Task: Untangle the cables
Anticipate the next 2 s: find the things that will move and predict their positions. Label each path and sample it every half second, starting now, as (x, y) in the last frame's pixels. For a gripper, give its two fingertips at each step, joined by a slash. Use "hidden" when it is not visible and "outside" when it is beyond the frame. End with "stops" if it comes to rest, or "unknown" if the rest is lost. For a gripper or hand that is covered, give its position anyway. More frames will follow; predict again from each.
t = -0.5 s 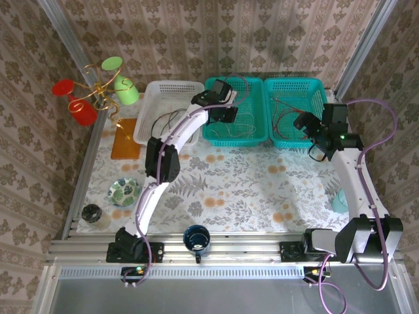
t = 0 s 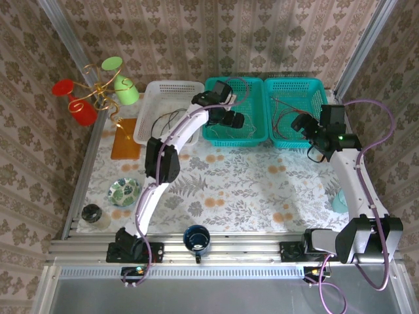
robot's left gripper: (223, 121)/(239, 124) (210, 93)/(232, 100) (157, 128)/(180, 133) (128, 141)/(153, 142) (127, 153)/(150, 153)
robot's right gripper: (298, 124)/(317, 139) (294, 131)/(315, 142) (290, 146)/(313, 150) (286, 145)/(309, 147) (280, 145)/(303, 146)

